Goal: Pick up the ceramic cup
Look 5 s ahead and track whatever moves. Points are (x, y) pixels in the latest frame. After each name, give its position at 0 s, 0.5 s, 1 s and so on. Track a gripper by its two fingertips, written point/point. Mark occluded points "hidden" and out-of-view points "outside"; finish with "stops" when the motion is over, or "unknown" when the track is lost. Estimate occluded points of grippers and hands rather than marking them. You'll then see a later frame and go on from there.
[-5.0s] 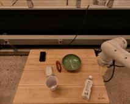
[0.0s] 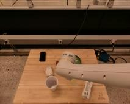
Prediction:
robot's right gripper: (74, 84)/(63, 71) (72, 87)/(60, 74) (71, 89)/(59, 77) (70, 90)/(58, 77) (70, 90)/(58, 78) (71, 89)/(59, 77) (70, 90)/(58, 78) (71, 90)/(58, 78) (70, 90)/(58, 79) stops

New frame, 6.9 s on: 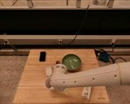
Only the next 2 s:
white ceramic cup: (51, 84) (54, 85) (54, 86) (55, 83) (55, 82)
robot's right gripper: (66, 94)/(52, 85) (61, 92)/(56, 89) (58, 91)/(57, 90) (59, 88)/(58, 87) (60, 85)/(59, 85)

